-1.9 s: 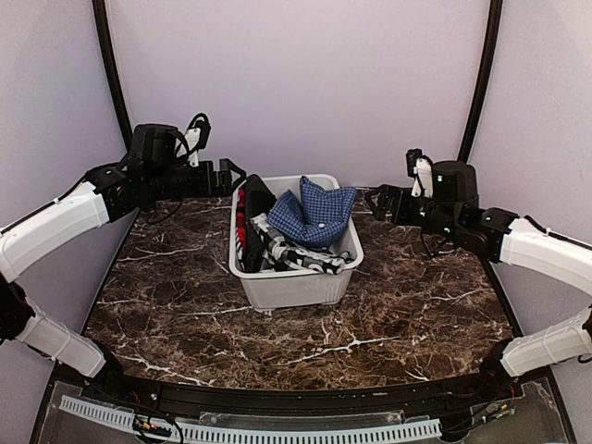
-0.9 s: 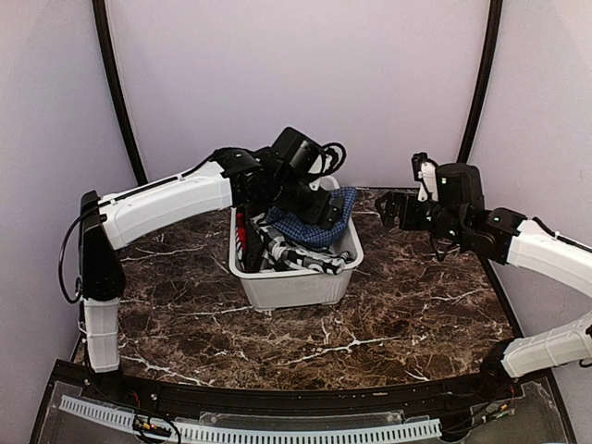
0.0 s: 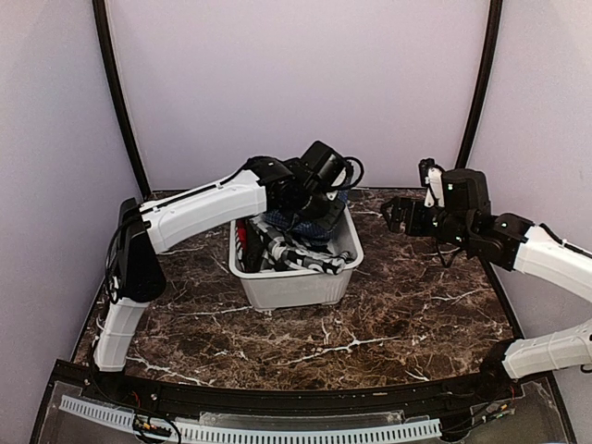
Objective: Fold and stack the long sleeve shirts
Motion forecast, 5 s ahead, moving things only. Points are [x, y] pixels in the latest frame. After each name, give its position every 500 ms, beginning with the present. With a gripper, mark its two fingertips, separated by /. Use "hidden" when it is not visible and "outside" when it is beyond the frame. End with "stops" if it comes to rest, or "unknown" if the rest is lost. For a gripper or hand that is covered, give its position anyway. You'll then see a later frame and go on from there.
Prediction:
blue checked long sleeve shirt: [309, 215] [285, 178] [204, 137] [152, 217] [137, 295] [190, 322] [208, 269] [255, 281] [303, 296] [307, 293] [303, 287]
white plastic laundry bin: [295, 244] [295, 244] [294, 244] [275, 244] [200, 235] [174, 226] [158, 219] [155, 217] stops
robot's left gripper: [328, 211]/[330, 212] [299, 133]/[302, 135] [177, 76]/[181, 75] [133, 179]/[136, 179] [128, 245]/[130, 244] [191, 268]/[193, 268] [189, 225]/[191, 224] [216, 219]/[218, 218] [303, 240]/[305, 240] [280, 233]/[305, 226] [251, 243]/[279, 239]
robot's right gripper: [382, 208]/[416, 211] [384, 213]/[419, 217] [376, 238]/[410, 240] [341, 252]/[374, 250] [242, 230]/[271, 227] [216, 218]/[242, 214] [248, 195]/[278, 187] [303, 219]/[337, 208] [359, 196]/[396, 190] [362, 246]/[397, 237] [350, 307]/[380, 292]

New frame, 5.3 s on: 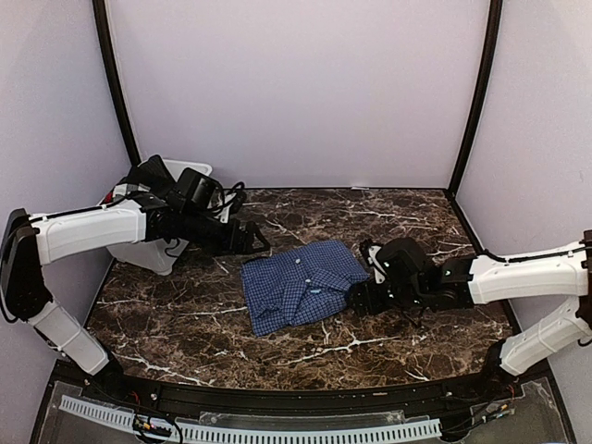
blue checked long sleeve shirt: [302, 284] [299, 284] [296, 279] [300, 266] [300, 269] [300, 269] [300, 269] [299, 268] [310, 269] [345, 268] [356, 267]
robot's left gripper: [241, 250]/[269, 247] [230, 247]/[256, 245] [227, 245]/[252, 244] [230, 252]/[257, 249] [240, 271]/[267, 269] [258, 264]/[272, 263] [265, 242]/[269, 241] [263, 235]/[267, 235] [249, 219]/[253, 219] [240, 187]/[250, 187] [292, 247]/[311, 249]
robot's right gripper: [346, 298]/[373, 288] [340, 293]/[350, 292] [310, 235]/[310, 235] [313, 184]/[313, 184] [301, 180]/[322, 183] [331, 197]/[353, 198] [330, 223]/[349, 226] [321, 236]/[334, 240] [332, 229]/[333, 229] [367, 182]/[367, 182] [364, 201]/[364, 201]

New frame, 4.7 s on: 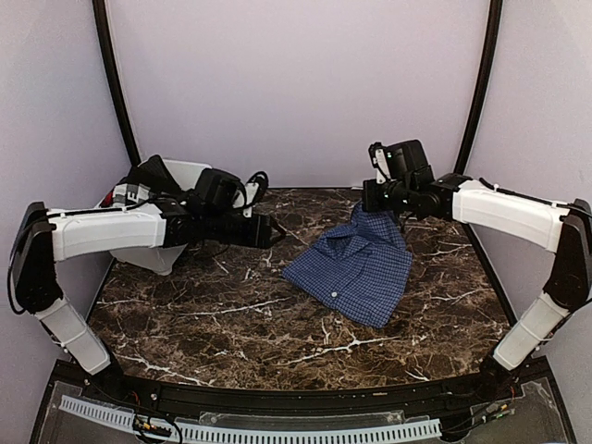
blue checked long sleeve shirt: [355, 265] [356, 267] [357, 267] [341, 238] [330, 193] [324, 192] [334, 271] [342, 298] stops
robot's left gripper: [268, 233]/[284, 234] [306, 240]/[328, 241] [323, 243]/[334, 243] [303, 194]/[304, 195] [239, 108]/[240, 108] [197, 53]/[198, 53] [258, 193]/[262, 192] [242, 201]/[266, 196] [213, 270]/[235, 268] [199, 309]/[219, 308] [204, 323]/[219, 324]
robot's right gripper: [364, 194]/[364, 194] [365, 203]/[365, 203] [371, 204]/[371, 204] [401, 187]/[402, 187] [443, 128]/[443, 128] [473, 70]/[473, 70] [410, 192]/[414, 191] [403, 200]/[422, 200] [357, 241]/[376, 240] [331, 247]/[348, 245] [327, 246]/[345, 242]

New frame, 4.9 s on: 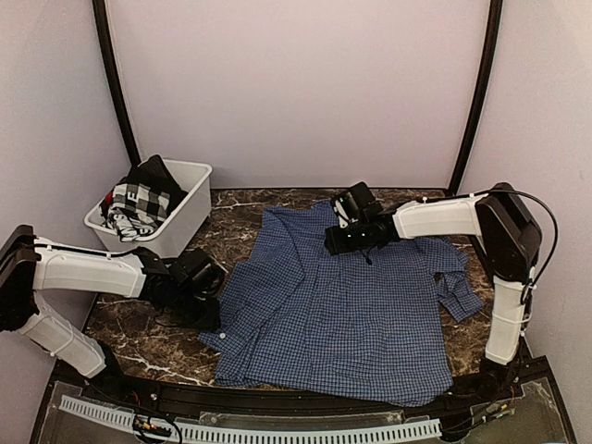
blue checked long sleeve shirt: [342, 298] [341, 297] [339, 292] [335, 287] [340, 290] [344, 292] stops
robot's left gripper: [201, 323]/[219, 324] [209, 314]/[214, 315] [185, 240]/[188, 240] [182, 169]/[186, 169] [218, 154]/[221, 153] [291, 197]/[293, 197] [300, 201]/[303, 200] [304, 199]/[306, 199] [291, 195]/[306, 194] [235, 247]/[255, 246] [224, 326]/[240, 329]
robot's right gripper: [326, 245]/[344, 241] [328, 254]/[345, 249] [328, 239]/[345, 235] [329, 226]/[345, 223] [324, 221]/[340, 218] [330, 202]/[347, 200] [315, 222]/[333, 217] [293, 232]/[312, 225] [308, 221]/[308, 221] [328, 221]/[328, 221] [327, 228]/[327, 228]

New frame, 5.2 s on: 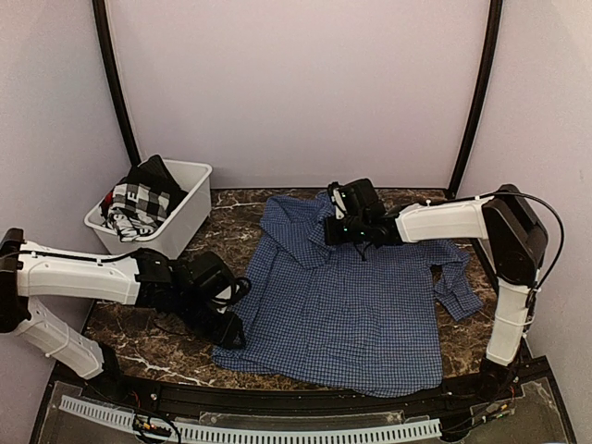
blue checked long sleeve shirt: [344, 292] [344, 292] [351, 292] [358, 291] [364, 290] [364, 290] [365, 287] [368, 281] [372, 283] [377, 288] [377, 289]
robot's left gripper: [228, 341]/[245, 345] [243, 347]/[247, 348] [266, 340]/[267, 341] [252, 337]/[264, 342] [253, 342]/[266, 347] [262, 343]/[263, 343] [267, 328]/[267, 329] [278, 321]/[278, 322] [291, 324]/[292, 324] [302, 345]/[303, 345] [312, 342]/[313, 343]
robot's right gripper: [326, 230]/[326, 230] [335, 251]/[335, 251] [365, 265]/[365, 265] [377, 261]/[377, 261] [372, 259]/[372, 259] [364, 248]/[364, 248] [357, 207]/[357, 207] [363, 143]/[363, 143] [379, 141]/[379, 141] [403, 162]/[403, 162] [405, 162]/[405, 162]

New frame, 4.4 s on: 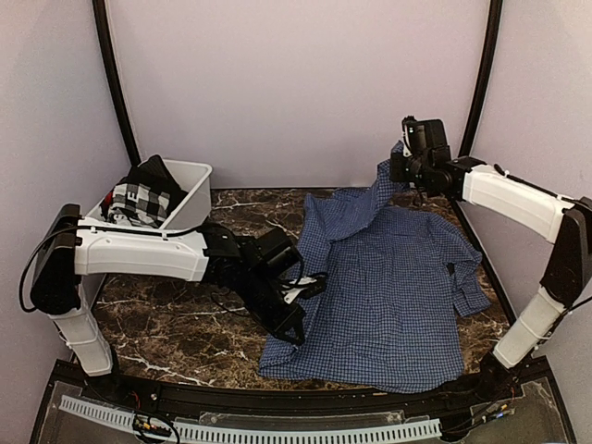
robot's left gripper: [302, 343]/[302, 343] [311, 341]/[312, 342] [317, 352]/[317, 352] [318, 355]/[321, 356] [309, 325]/[321, 329] [298, 297]/[310, 298] [307, 270]/[319, 268] [308, 269]/[320, 267] [310, 271]/[320, 268] [299, 252]/[310, 250] [285, 261]/[298, 258]
robot's right gripper: [401, 163]/[401, 163] [405, 162]/[405, 162] [409, 171]/[410, 171] [403, 190]/[403, 190] [404, 195]/[404, 195] [418, 207]/[418, 207] [421, 218]/[421, 218] [423, 218]/[423, 218] [407, 212]/[407, 212] [341, 278]/[341, 278] [313, 299]/[323, 292]

